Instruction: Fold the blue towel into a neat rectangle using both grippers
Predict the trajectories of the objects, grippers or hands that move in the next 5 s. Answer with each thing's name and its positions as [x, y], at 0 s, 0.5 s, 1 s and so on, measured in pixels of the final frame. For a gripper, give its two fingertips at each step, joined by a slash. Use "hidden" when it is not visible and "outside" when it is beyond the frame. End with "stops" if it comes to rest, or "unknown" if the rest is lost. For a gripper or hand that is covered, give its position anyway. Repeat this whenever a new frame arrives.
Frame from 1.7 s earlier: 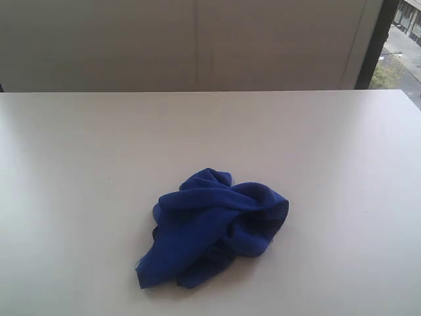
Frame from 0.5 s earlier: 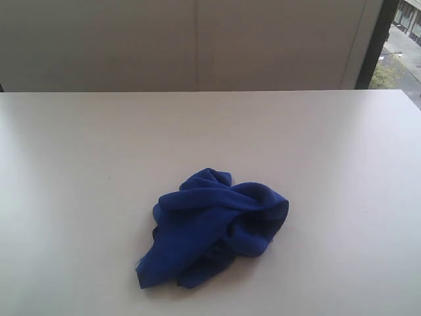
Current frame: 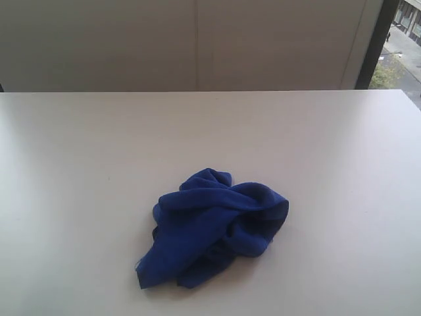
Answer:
robot's left gripper: outside outside outside outside [62, 193]/[64, 194] [99, 196]/[101, 198] [148, 219]/[149, 232] [150, 190]/[150, 225] [163, 192]/[163, 227] [167, 197]/[167, 231] [174, 188]/[176, 214]

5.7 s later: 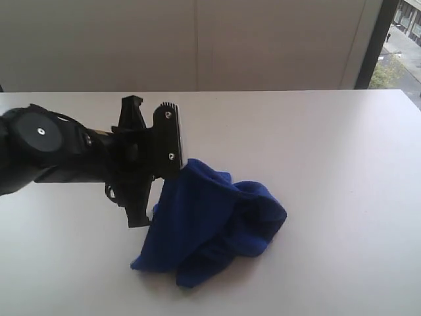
blue towel: [208, 224] [193, 201] [193, 190] [178, 178] [158, 165] [138, 151] [137, 155] [139, 159] [143, 158] [169, 146] [195, 135]
robot's left gripper: [177, 163]/[177, 167] [167, 110]/[169, 115] [153, 76]/[155, 82] [108, 7]/[111, 13] outside outside outside outside outside outside outside
robot's right gripper: outside outside outside outside outside [330, 202]/[333, 201] [246, 211]/[267, 180] [232, 212]/[240, 188] [224, 230]/[228, 214] [224, 199]/[224, 197] [312, 107]/[312, 106]

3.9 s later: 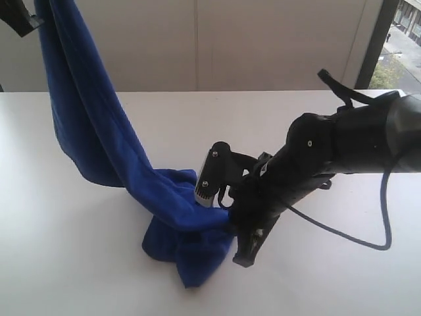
blue towel: [138, 160] [164, 149] [190, 137] [211, 136] [216, 174] [231, 198] [247, 205] [266, 207] [270, 217] [245, 238] [230, 244]
robot's left gripper: outside outside outside outside outside [21, 93]/[26, 95] [72, 100]/[76, 102] [143, 103]/[146, 105] [65, 196]/[67, 198] [9, 209]/[11, 212] outside
robot's right gripper: [229, 228]/[234, 211] [224, 216]/[226, 210] [296, 120]/[296, 118] [379, 86]/[379, 84] [405, 107]/[406, 105] [405, 121]/[406, 120] [404, 122]/[405, 121] [403, 121]/[404, 120] [404, 122]/[405, 120] outside outside

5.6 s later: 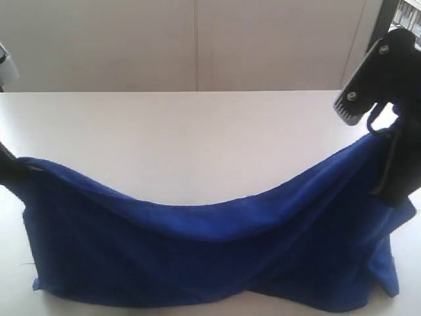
blue towel: [220, 240] [220, 218] [219, 208] [217, 208] [217, 208] [217, 208] [217, 208] [206, 210] [194, 212] [191, 212] [190, 212]
robot's left gripper: [17, 175]/[19, 178] [75, 145]/[78, 147] [90, 144]/[93, 146] [79, 125]/[101, 143] [70, 96]/[98, 114] [121, 179]/[123, 180] [197, 184]/[199, 185] [197, 214]/[199, 216] [160, 224]/[161, 226] stops
robot's right gripper: [392, 134]/[393, 133] [340, 133]/[341, 132] [336, 140]/[336, 139] [343, 131]/[362, 109] [311, 126]/[332, 111] [312, 172]/[312, 172] [367, 161]/[383, 160] [346, 168]/[380, 169] [323, 198]/[351, 202] [322, 208]/[338, 212] [320, 205]/[343, 212]

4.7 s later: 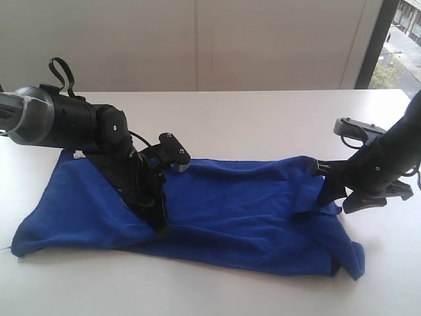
blue towel: [190, 212] [190, 212] [190, 212] [191, 212] [191, 211] [197, 211] [203, 209] [203, 208] [205, 206] stops
robot's left gripper: [160, 224]/[161, 226] [160, 224]/[161, 226] [160, 224]/[161, 226] [160, 224]/[161, 226] [160, 224]/[161, 226] [160, 224]/[161, 226] [160, 224]/[161, 226] [160, 224]/[161, 226] [160, 224]/[161, 226] [157, 203]/[158, 205] [65, 212]/[67, 213]
robot's right gripper: [319, 205]/[343, 212] [320, 206]/[343, 213] [316, 208]/[337, 218] [322, 204]/[328, 207] [335, 191]/[336, 191] [356, 182]/[357, 182] [382, 151]/[384, 150] [369, 149]/[370, 149] [355, 155]/[380, 149] [379, 100]/[407, 95] [356, 151]/[356, 151]

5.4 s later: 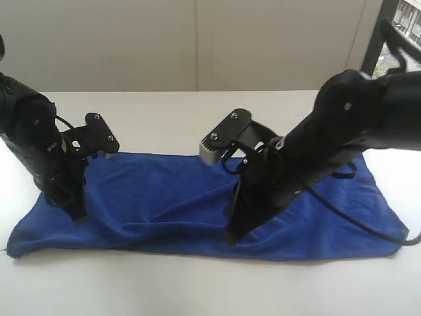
blue towel: [207, 205] [209, 204] [211, 204] [211, 203] [211, 203] [211, 203] [211, 203] [210, 204] [206, 205] [205, 208] [203, 213]
robot's left gripper: [78, 196]/[79, 197] [86, 189]/[88, 190] [95, 181]/[97, 182] [84, 168]/[85, 169] [38, 213]/[40, 215] [45, 228]/[47, 230] [43, 238]/[44, 240] [38, 245]/[39, 247] [26, 257]/[28, 259] [24, 262]/[26, 263] [12, 279]/[14, 281]
robot's right gripper: [230, 211]/[230, 211] [208, 216]/[208, 216] [180, 232]/[180, 232] [181, 205]/[181, 205] [305, 193]/[305, 193] [346, 215]/[346, 215] [365, 212]/[365, 212] [365, 212]/[365, 212] [385, 251]/[385, 251] [396, 255]/[396, 255] [410, 266]/[410, 266]

